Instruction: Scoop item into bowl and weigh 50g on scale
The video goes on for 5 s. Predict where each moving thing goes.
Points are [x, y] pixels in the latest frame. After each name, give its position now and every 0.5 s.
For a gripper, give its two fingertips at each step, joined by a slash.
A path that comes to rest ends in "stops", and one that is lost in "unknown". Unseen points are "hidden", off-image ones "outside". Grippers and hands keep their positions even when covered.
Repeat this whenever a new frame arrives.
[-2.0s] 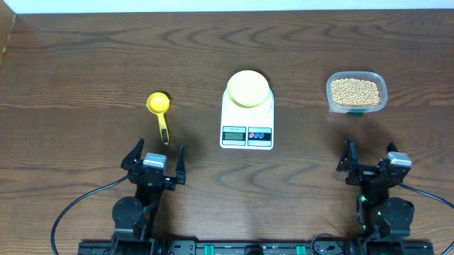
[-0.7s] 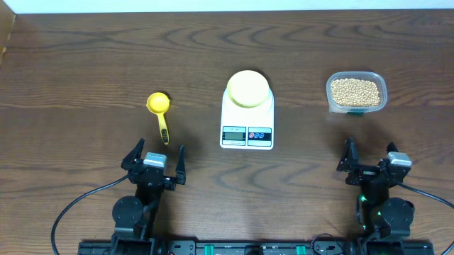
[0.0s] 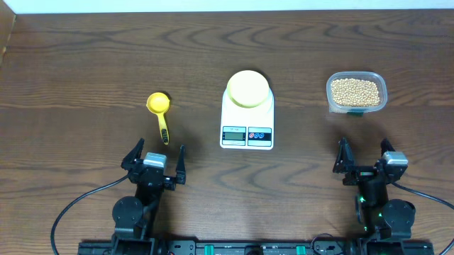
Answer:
yellow measuring scoop: [160, 113] [160, 113] [160, 113] [160, 113] [160, 113] [160, 113] [160, 113] [162, 103] [177, 81] [200, 56] [221, 49]
robot's left gripper: [144, 139]/[181, 147] [140, 127]/[179, 135] [139, 83]/[178, 92] [143, 60]/[178, 67] [123, 78]/[151, 78] [136, 102]/[155, 101] [141, 103]/[154, 102] [152, 100]/[153, 100] [140, 51]/[141, 50] [188, 52]/[188, 50] [206, 54]/[207, 53]
robot's right gripper: [343, 139]/[381, 141] [346, 126]/[387, 127] [340, 88]/[381, 85] [328, 60]/[364, 53] [311, 60]/[342, 52] [299, 66]/[328, 57] [298, 67]/[326, 58] [297, 65]/[326, 57] [271, 51]/[300, 45] [251, 47]/[271, 43] [243, 52]/[256, 50]

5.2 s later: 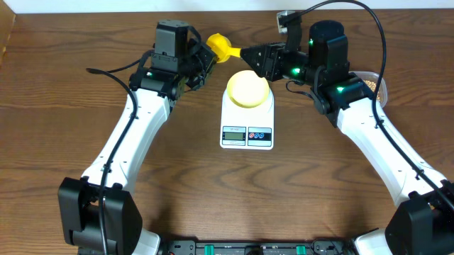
yellow measuring scoop: [229, 50] [233, 51] [241, 53] [280, 47] [337, 52] [355, 61] [361, 62] [362, 65] [362, 67] stops
robot's left gripper: [214, 56]/[215, 54] [218, 56]/[219, 55] [218, 59]/[222, 52] [203, 58]/[218, 41] [205, 65]/[224, 64] [215, 96]/[216, 96] [231, 115]/[232, 115] [241, 130]/[241, 131] [248, 131]/[248, 132] [250, 134]/[250, 135] [252, 132]/[252, 133]
robot's right gripper: [242, 53]/[253, 51] [244, 52]/[250, 52] [247, 52]/[247, 52] [295, 45]/[295, 45] [353, 50]/[353, 50] [367, 61]/[367, 61] [368, 61]/[368, 61] [369, 64]/[369, 64] [369, 65]/[369, 65] stops

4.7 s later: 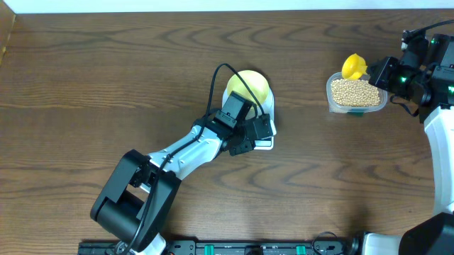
robot's left gripper: [251, 134]/[251, 135] [252, 132]/[252, 134] [253, 132]/[253, 133] [254, 133]/[255, 134] [255, 133]/[255, 134] [252, 131]/[252, 132] [251, 134]/[252, 135] [246, 120]/[247, 122] [215, 110]/[216, 111] [217, 126]/[218, 127] [208, 127]/[209, 128]
robot's right gripper: [369, 67]/[369, 67] [369, 69]/[369, 69] [369, 69]/[369, 69] [369, 69]/[369, 69] [369, 70]/[369, 70] [369, 70]/[369, 70] [369, 69]/[369, 69] [370, 69]/[370, 69] [376, 66]/[376, 66] stops

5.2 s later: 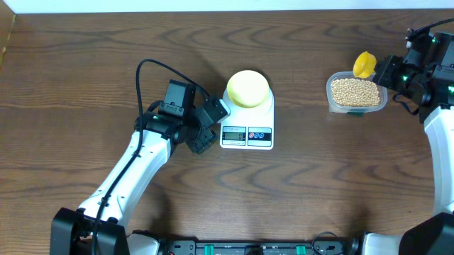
yellow measuring scoop: [371, 67] [370, 69] [370, 70] [370, 70] [370, 70] [370, 70] [374, 73] [377, 76] [373, 79] [370, 83] [364, 86]
robot's left gripper: [201, 116]/[216, 138] [203, 108]/[220, 136] [185, 114]/[198, 145] [180, 111]/[193, 142] [177, 110]/[191, 141] stops
robot's right gripper: [378, 66]/[378, 66] [377, 68]/[377, 68] [377, 68]/[377, 68] [377, 68]/[377, 68] [377, 68]/[377, 68] [377, 68]/[377, 68] [376, 70]/[376, 70] [394, 66]/[394, 66] [383, 79]/[383, 79] [373, 78]/[373, 78] [364, 83]/[364, 83]

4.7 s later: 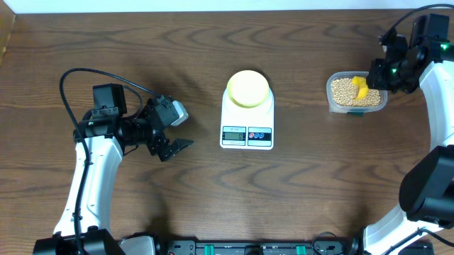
yellow measuring scoop: [365, 85] [364, 87] [365, 89] [377, 89] [373, 84] [340, 74] [304, 64] [263, 75] stops
robot's right gripper: [367, 81]/[367, 81] [361, 86]/[361, 86] [374, 89]/[374, 89] [390, 87]/[390, 87] [392, 85]/[392, 85] [363, 76]/[363, 76] [319, 63]/[319, 63] [274, 70]/[274, 70] [262, 69]/[262, 69] [266, 69]/[266, 69] [267, 70]/[267, 70]

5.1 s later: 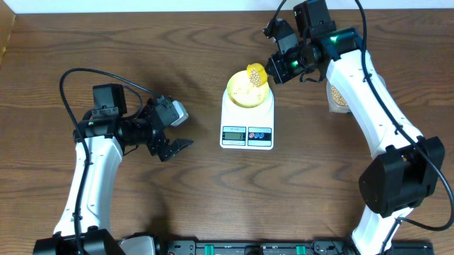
yellow measuring scoop: [263, 73] [263, 76] [261, 79] [257, 80] [254, 80] [250, 80] [247, 80] [254, 74] [285, 69] [331, 82] [368, 91]
robot's right gripper: [267, 70]/[267, 70] [269, 72]/[269, 72] [262, 77]/[262, 77] [263, 74]/[263, 74] [256, 81]/[256, 81] [254, 78]/[254, 78] [253, 80]/[253, 80] [251, 80]/[251, 80] [312, 48]/[312, 48] [372, 76]/[372, 76] [369, 85]/[369, 85]

